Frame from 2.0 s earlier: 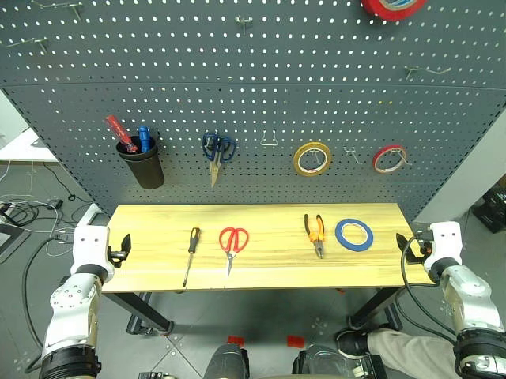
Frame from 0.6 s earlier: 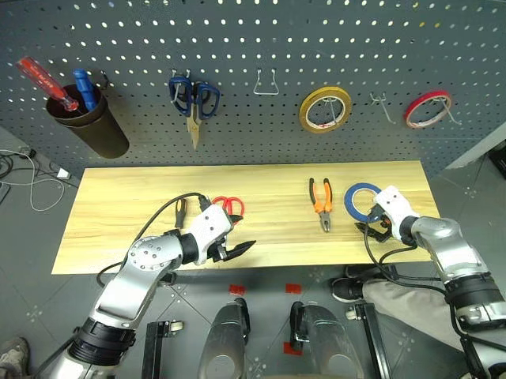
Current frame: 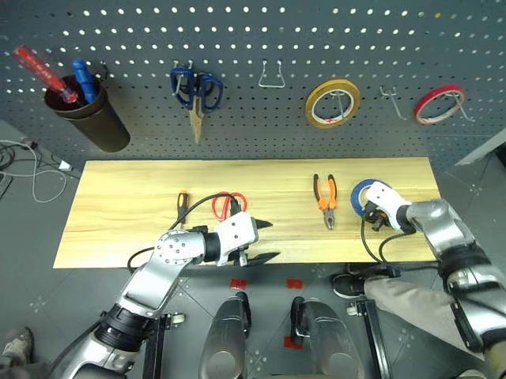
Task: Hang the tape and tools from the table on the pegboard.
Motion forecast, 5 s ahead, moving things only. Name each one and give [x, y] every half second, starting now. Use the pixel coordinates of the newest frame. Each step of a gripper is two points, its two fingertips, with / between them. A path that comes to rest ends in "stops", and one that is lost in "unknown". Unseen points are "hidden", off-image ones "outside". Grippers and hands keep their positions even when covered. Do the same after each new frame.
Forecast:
blue tape roll: [371, 199] [410, 155] [390, 122] [374, 113] [368, 110] [365, 109] [366, 108] [369, 109] stops
orange-handled pliers: [327, 201] [317, 197] [317, 197] [314, 195] [315, 195] [306, 192] [280, 181] [265, 121] [250, 60] [249, 46] [258, 58]
red-handled scissors: [228, 214] [219, 216] [220, 217] [217, 216] [219, 216] [216, 216] [215, 217] [218, 216] stops
black and orange screwdriver: [181, 220] [172, 223] [172, 223] [170, 224] [172, 222] [168, 224] [168, 224] [170, 223] stops
left gripper: [281, 253]/[274, 225] [303, 199]/[286, 174] [298, 196]/[282, 173] [248, 241]/[241, 215] [234, 253]/[229, 226] [233, 247]/[226, 221] [227, 226]/[211, 205] [227, 199]/[209, 179] [228, 173]/[207, 154] [230, 165]/[206, 149] [233, 182]/[209, 169]
right gripper: [364, 216]/[370, 208] [383, 183]/[390, 176] [365, 148]/[379, 136] [318, 197]/[343, 190] [304, 201]/[329, 198] [301, 196]/[312, 194] [275, 189]/[286, 186] [261, 134]/[271, 131] [246, 79]/[257, 76] [241, 69]/[263, 64] [243, 97]/[284, 84]

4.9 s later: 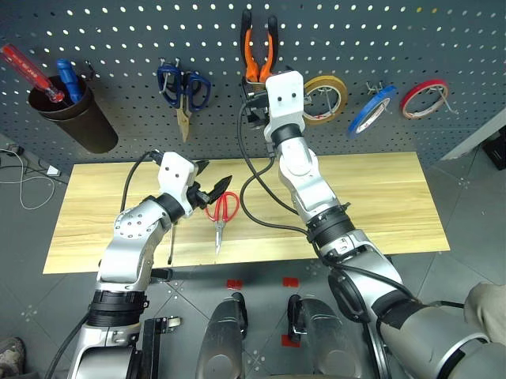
blue tape roll: [372, 111] [372, 112] [373, 113] [368, 114] [368, 116] [367, 117] [366, 117] [360, 116] [366, 117] [368, 117] [369, 120]
orange-handled pliers: [258, 57] [260, 61] [263, 65] [259, 68] [260, 70] [261, 71] [260, 71] [253, 72] [260, 72] [259, 72] [264, 73]
red-handled scissors: [221, 216] [221, 215] [223, 214] [220, 218] [213, 213] [186, 142] [186, 118] [175, 118] [187, 114] [183, 114] [189, 114]
black and orange screwdriver: [173, 222] [174, 221] [176, 220] [174, 223] [174, 224] [174, 223] [174, 224] [169, 225] [174, 223] [172, 224] [163, 225]
left gripper: [232, 175]/[210, 161] [233, 209]/[206, 200] [233, 233]/[206, 228] [222, 234]/[208, 232] [210, 227]/[204, 226] [182, 160]/[176, 158] [187, 149]/[176, 147] [200, 203]/[161, 199] [180, 220]/[138, 217] [174, 218]/[144, 216] [158, 217]/[140, 216]
right gripper: [244, 79]/[287, 68] [240, 172]/[272, 150] [238, 246]/[260, 216] [250, 238]/[272, 208] [258, 220]/[283, 189] [268, 190]/[299, 163] [260, 191]/[291, 164] [246, 211]/[271, 180] [216, 235]/[236, 194] [211, 233]/[229, 190] [219, 231]/[237, 190]

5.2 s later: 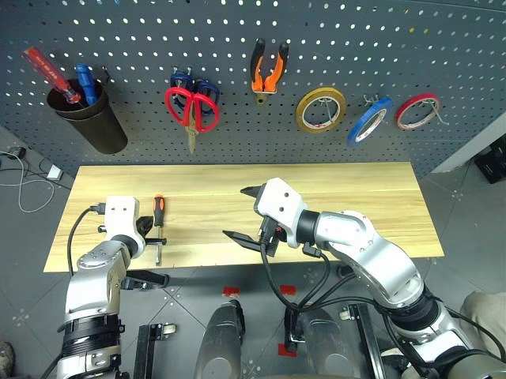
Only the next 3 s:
blue tape roll: [369, 121] [370, 121] [368, 121] [366, 121] [369, 122] [365, 124] [361, 131]
orange-handled pliers: [266, 73] [266, 73] [263, 73] [264, 74] [269, 74] [264, 78] [267, 88]
black and orange screwdriver: [159, 225] [161, 224] [161, 225] [121, 160] [58, 54] [48, 51] [84, 99]
left gripper: [152, 217]/[138, 216] [164, 212]/[126, 211] [164, 219]/[153, 218] [126, 162]/[118, 161] [62, 54]/[53, 55] [69, 47]/[42, 49] [155, 128]/[89, 130]
right gripper: [222, 231]/[240, 190] [216, 229]/[234, 188] [213, 235]/[230, 193] [219, 209]/[242, 169] [208, 178]/[241, 143] [204, 170]/[239, 136] [225, 179]/[256, 147]

